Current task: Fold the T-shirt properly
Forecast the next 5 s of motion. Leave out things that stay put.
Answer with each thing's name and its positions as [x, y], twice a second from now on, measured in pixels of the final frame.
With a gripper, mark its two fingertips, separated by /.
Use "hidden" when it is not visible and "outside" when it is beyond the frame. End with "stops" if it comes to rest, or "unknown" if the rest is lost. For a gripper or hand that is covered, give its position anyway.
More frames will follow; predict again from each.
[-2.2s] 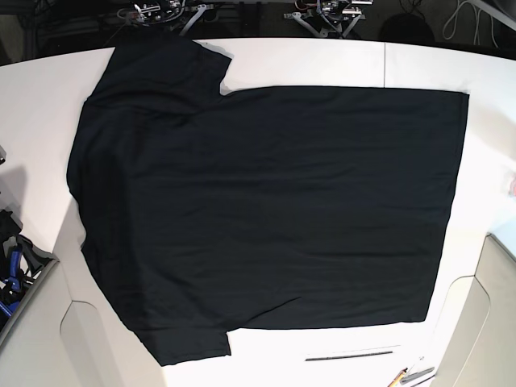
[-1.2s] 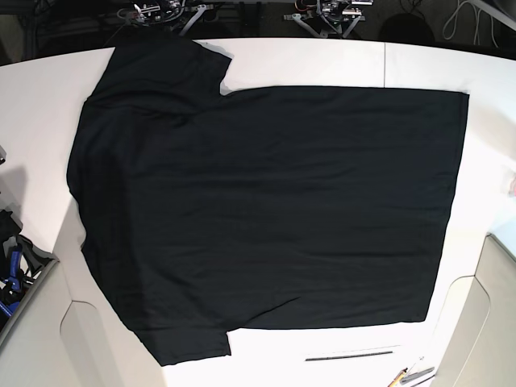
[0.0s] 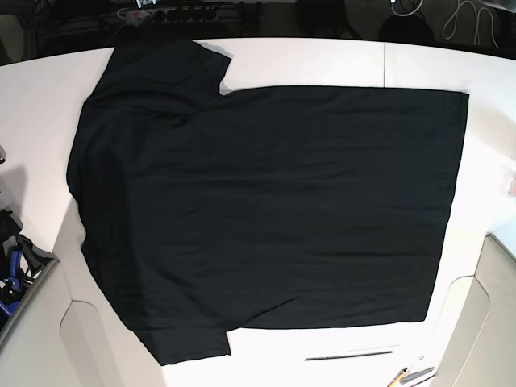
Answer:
black T-shirt: [252, 202] [252, 202] [252, 202] [252, 202] [252, 202] [252, 202] [252, 202] [252, 202] [252, 202] [251, 196] [250, 177]
robot's left gripper: outside outside [428, 31]/[428, 31] [425, 46]/[413, 42] [425, 57]/[413, 53] [425, 61]/[413, 57] [486, 104]/[471, 103] [491, 102]/[480, 108] [463, 108]/[452, 113] [463, 107]/[462, 107] [485, 94]/[485, 95]
robot's right gripper: outside outside [63, 80]/[63, 80] [66, 93]/[57, 84] [82, 124]/[69, 113] [100, 123]/[92, 115] [99, 117]/[98, 116] [99, 117]/[98, 116] [99, 117]/[98, 116] [96, 115]/[95, 115] [72, 87]/[71, 86]

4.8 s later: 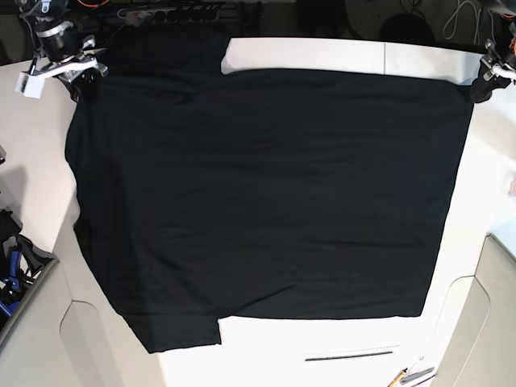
black T-shirt: [250, 188] [250, 170] [249, 188] [250, 194] [250, 194] [250, 194] [250, 195] [252, 198] [253, 201] stops
robot's left gripper: [476, 103]/[476, 104] [494, 87]/[494, 87] [488, 142]/[487, 142] [483, 168]/[483, 169] [487, 167]/[479, 171] [487, 167]/[479, 170] [486, 166]/[478, 169] [486, 166]/[478, 169] [486, 166]/[478, 169] [485, 166]/[478, 170] [439, 158]/[438, 158]
robot's right gripper: [87, 105]/[86, 104] [72, 81]/[71, 81] [83, 155]/[82, 154] [100, 182]/[99, 182] [122, 180]/[103, 176] [85, 153]/[65, 149] [123, 93]/[107, 87] [158, 104]/[157, 104] [182, 209]/[181, 209] [187, 224]/[161, 225] [136, 193]/[135, 193]

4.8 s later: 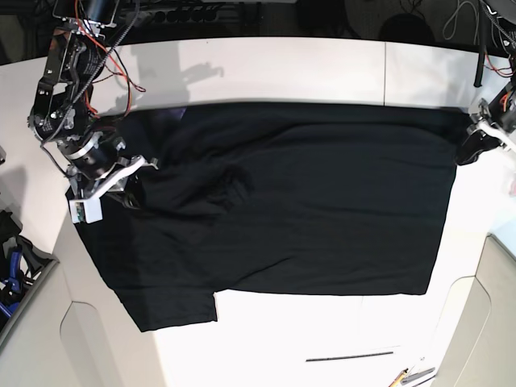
black T-shirt: [253, 202] [252, 201] [251, 178] [251, 155] [252, 149] [252, 148] [252, 148] [252, 148] [252, 148] [256, 147] [263, 142]
robot's left gripper: [462, 165]/[459, 165] [420, 146]/[420, 146] [424, 118]/[424, 118] [429, 91]/[428, 90] [455, 125]/[444, 122] [455, 125]/[443, 122] [443, 175]/[430, 172] [438, 256]/[421, 259] [428, 247]/[411, 250] [421, 256]/[420, 256] [459, 227]/[458, 227]
robot's right gripper: [145, 212]/[144, 212] [123, 166]/[123, 166] [119, 115]/[119, 115] [117, 103]/[116, 103] [83, 206]/[58, 208] [101, 228]/[81, 223] [109, 224]/[108, 224] [109, 224]/[108, 224] [109, 226]/[108, 225] [111, 230]/[110, 230] [114, 202]/[113, 202]

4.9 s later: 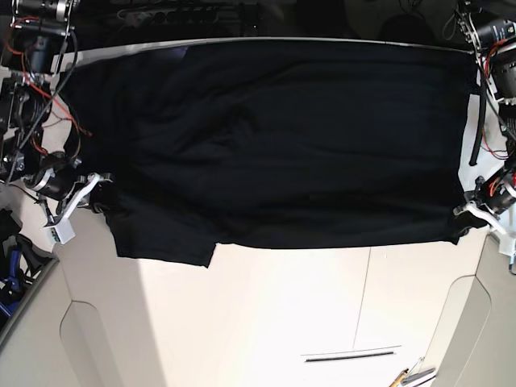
black T-shirt: [263, 146] [262, 127] [261, 111] [260, 111] [260, 111] [261, 110] [263, 108] stops
robot's left gripper: [449, 239]/[448, 239] [458, 169]/[457, 169] [452, 159]/[442, 160] [451, 160]/[442, 161] [451, 161]/[442, 162] [452, 162]/[442, 163] [452, 165]/[443, 166] [487, 150]/[479, 154] [480, 119]/[470, 126] [454, 131]/[445, 136] [448, 139]/[447, 139]
robot's right gripper: [112, 215]/[111, 215] [98, 162]/[97, 162] [102, 170]/[85, 174] [99, 232]/[81, 232] [144, 205]/[143, 205] [186, 159]/[185, 159] [219, 87]/[201, 98] [197, 137]/[177, 150] [191, 131]/[172, 141] [192, 132]/[173, 141] [186, 140]/[167, 150]

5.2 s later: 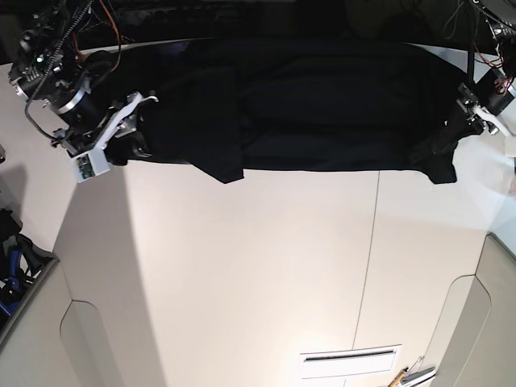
black T-shirt: [261, 106] [228, 103] [218, 103] [214, 103] stops
robot's left gripper: [438, 149]/[437, 149] [332, 139]/[331, 139] [271, 137]/[268, 135] [292, 157]/[280, 142] [301, 158]/[286, 143] [338, 163]/[317, 149] [356, 139]/[338, 131] [321, 124]/[319, 123] [280, 106]/[278, 104] [243, 75]/[239, 68] [278, 133]/[278, 133]
robot's right gripper: [151, 158]/[130, 166] [80, 161]/[60, 164] [81, 161]/[61, 163] stops

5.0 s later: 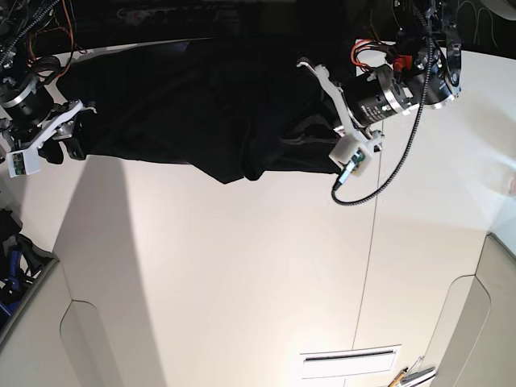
black T-shirt: [213, 103] [213, 103] [213, 103] [213, 103] [216, 103] [230, 104] [250, 106] [270, 108] [277, 109] [280, 109] [283, 109]
robot's left gripper: [278, 133]/[278, 133] [222, 112]/[222, 111] [207, 125]/[196, 109] [210, 124]/[199, 109] [216, 120]/[205, 104] [324, 133]/[323, 132] [338, 121]/[338, 120] [337, 121]/[337, 121] [335, 121]/[335, 121] [332, 122]/[329, 121] [341, 135]/[331, 130]
robot's right gripper: [84, 163]/[64, 165] [86, 163]/[66, 166] [55, 164]/[28, 164] [62, 141]/[49, 134] [114, 139]/[103, 134] [104, 133]/[102, 132] [155, 159]/[153, 160] [282, 163]/[279, 165] [315, 150]/[312, 152] [357, 124]/[341, 139] [365, 141]/[340, 165]

